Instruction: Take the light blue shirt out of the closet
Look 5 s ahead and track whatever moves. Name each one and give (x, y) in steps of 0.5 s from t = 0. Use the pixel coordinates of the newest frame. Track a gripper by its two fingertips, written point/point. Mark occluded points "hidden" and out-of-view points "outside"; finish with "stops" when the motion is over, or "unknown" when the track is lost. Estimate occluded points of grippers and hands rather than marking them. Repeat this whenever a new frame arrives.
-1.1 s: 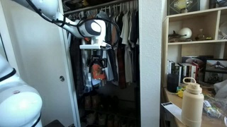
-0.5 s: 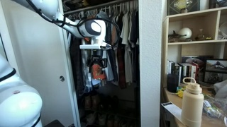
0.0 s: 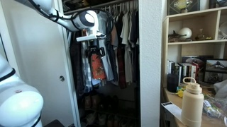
gripper: (101, 63)/(90, 63) (100, 43)/(90, 46) (98, 30)/(89, 34) (99, 22)/(90, 25) (101, 16)/(92, 19) (100, 14)/(92, 17) (100, 13)/(95, 15) (101, 16)/(100, 17) (102, 16)/(101, 17) stops

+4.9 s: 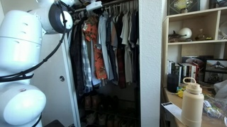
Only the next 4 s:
gripper: (103, 16)/(102, 16) (104, 14)/(104, 14) (105, 11)/(104, 11) (104, 12)/(104, 12) (103, 10)/(102, 10) (103, 11)/(102, 10) (102, 15)/(101, 14) (103, 16)/(100, 16) (106, 19)/(99, 17)

